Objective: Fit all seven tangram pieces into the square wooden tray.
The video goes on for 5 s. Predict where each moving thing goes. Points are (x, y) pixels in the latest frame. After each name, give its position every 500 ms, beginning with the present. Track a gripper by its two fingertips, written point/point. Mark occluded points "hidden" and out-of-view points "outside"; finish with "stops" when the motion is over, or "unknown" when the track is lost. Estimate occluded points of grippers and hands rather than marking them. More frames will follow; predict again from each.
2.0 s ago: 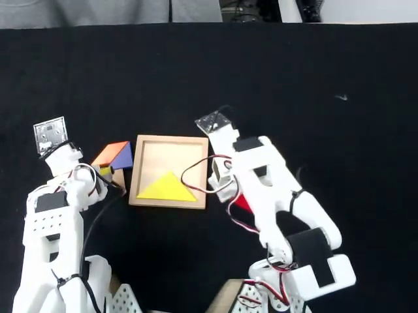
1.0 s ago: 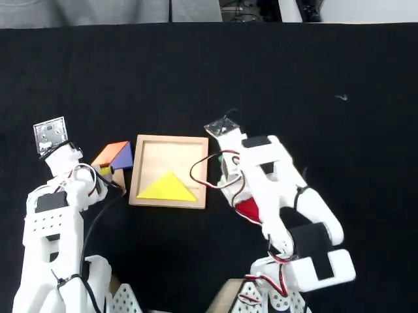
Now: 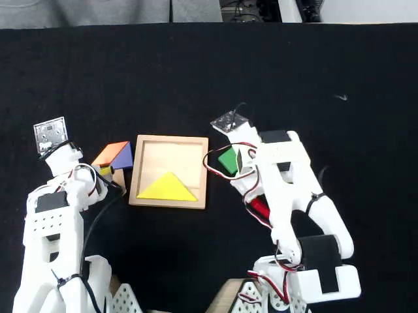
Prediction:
large red triangle: (260, 205) (261, 206) (237, 200) (197, 189) (162, 179) (155, 172) (147, 165) (154, 163) (157, 163) (153, 166) (150, 170)
left gripper: (107, 172)/(103, 180) (108, 173)/(104, 181) (98, 178)/(94, 186) (81, 186)/(77, 193) (66, 193)/(62, 200) (65, 195)/(61, 202) stops
right gripper: (255, 205)/(269, 194) (258, 206)/(267, 199) (234, 199)/(242, 193) (192, 186)/(200, 182) (157, 174)/(166, 171) (150, 165)/(159, 163) (142, 156)/(152, 155) (139, 154)/(154, 152) (149, 152)/(164, 149) (140, 155)/(156, 151) (133, 158)/(150, 153)

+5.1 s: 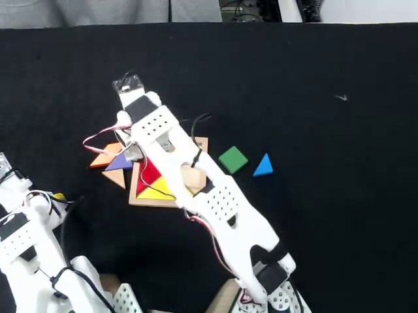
large red triangle: (150, 170) (150, 170) (150, 170) (150, 170) (150, 170) (150, 170) (150, 170) (154, 171) (160, 173) stops
square wooden tray: (169, 171) (169, 171) (169, 171) (169, 171) (169, 171) (169, 171) (169, 171) (174, 171) (180, 171) stops
large yellow triangle: (168, 190) (168, 190) (168, 190) (168, 190) (168, 190) (168, 190) (168, 190) (174, 189) (181, 189) stops
left gripper: (63, 198)/(59, 205) (64, 197)/(60, 204) (78, 192)/(72, 198) (101, 184)/(92, 188) (123, 176)/(112, 179) (133, 176)/(119, 177) (135, 176)/(121, 177) (140, 178)/(126, 179) (146, 181)/(131, 181) (145, 175)/(127, 173) (141, 168)/(120, 162)
right gripper: (135, 158)/(150, 153) (141, 145)/(157, 140) (170, 142)/(186, 138) (212, 154)/(227, 152) (253, 166)/(268, 166) stops

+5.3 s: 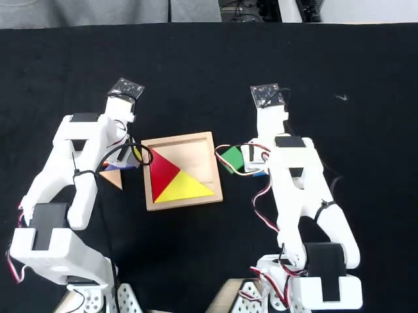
purple triangle: (122, 160) (121, 160) (120, 160) (118, 158) (117, 156) (146, 155) (195, 156) (195, 153) (186, 151) (192, 159) (187, 164)
orange parallelogram: (109, 154) hidden (107, 153) (105, 152) (102, 151) stops
left gripper: (139, 163)/(116, 155) (145, 165)/(118, 155) (134, 165)/(114, 155) (129, 159)/(115, 151) (125, 152)/(115, 148) (150, 154)/(145, 149) (194, 160)/(195, 153) (192, 156)/(194, 149) (181, 152)/(184, 145) (185, 167)/(190, 154) (182, 160)/(184, 145)
right gripper: (253, 169)/(268, 168) (253, 169)/(268, 168) (253, 170)/(268, 170) (253, 170)/(268, 170) (253, 170)/(268, 170) (262, 169)/(277, 170) (276, 166)/(291, 170) stops

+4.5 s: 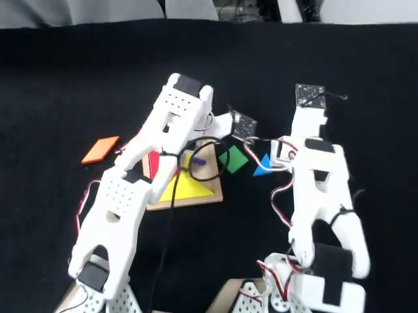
left gripper: (185, 167)/(190, 154) (182, 160)/(184, 145) (177, 125)/(166, 115) (67, 117)/(56, 118) (51, 192)/(41, 193) (67, 208)/(57, 213) stops
right gripper: (276, 166)/(291, 170) (276, 166)/(291, 170) (271, 165)/(286, 166) (242, 174)/(257, 168) (185, 185)/(197, 175) (178, 187)/(193, 175) (182, 177)/(197, 164) (182, 176)/(197, 163) (181, 180)/(193, 168) (183, 178)/(193, 167) (193, 161)/(202, 154)

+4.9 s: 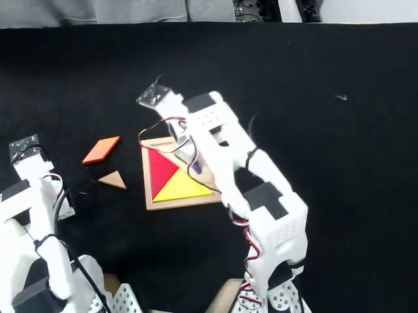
purple triangle: (195, 161) (199, 156) (196, 156) (198, 150) (199, 147) (200, 152) stops
large yellow triangle: (182, 187) (182, 187) (182, 187) (182, 187) (182, 187) (178, 190) (176, 192) stops
left gripper: (69, 208)/(59, 213) (69, 208)/(59, 213) (69, 208)/(59, 213) (69, 208)/(59, 213) (69, 208)/(59, 213) (69, 208)/(59, 213) (67, 201)/(56, 206) (77, 171)/(60, 176) (102, 152)/(77, 153) (115, 150)/(88, 148) (119, 151)/(91, 148)
right gripper: (193, 162)/(202, 155) (196, 157)/(205, 149) (184, 164)/(197, 155) (196, 148)/(208, 140) (203, 136)/(215, 129) (203, 136)/(215, 129) (217, 128)/(229, 121) (230, 159)/(244, 153) (234, 192)/(249, 187) (235, 198)/(250, 193) (235, 199)/(250, 193)

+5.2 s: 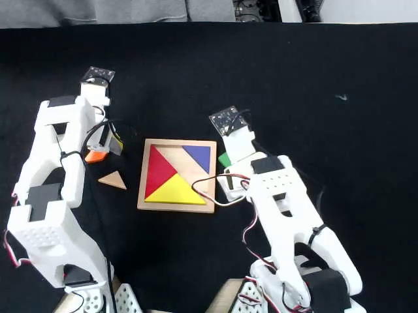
orange parallelogram: (100, 150) (96, 151) (93, 150) (115, 150) (138, 149) (166, 157) (201, 177) (207, 182) (205, 183) stops
left gripper: (121, 151)/(92, 147) (119, 153)/(89, 146) (98, 147)/(88, 144) (121, 146)/(111, 144) (144, 145)/(134, 143) (171, 154)/(162, 152) (207, 177)/(197, 176) (212, 182)/(203, 181) (211, 183)/(202, 182) stops
right gripper: (235, 199)/(250, 194) (235, 200)/(250, 195) (235, 200)/(250, 195) (240, 198)/(255, 193) (245, 195)/(260, 191) (249, 192)/(264, 188) (252, 189)/(267, 185) stops

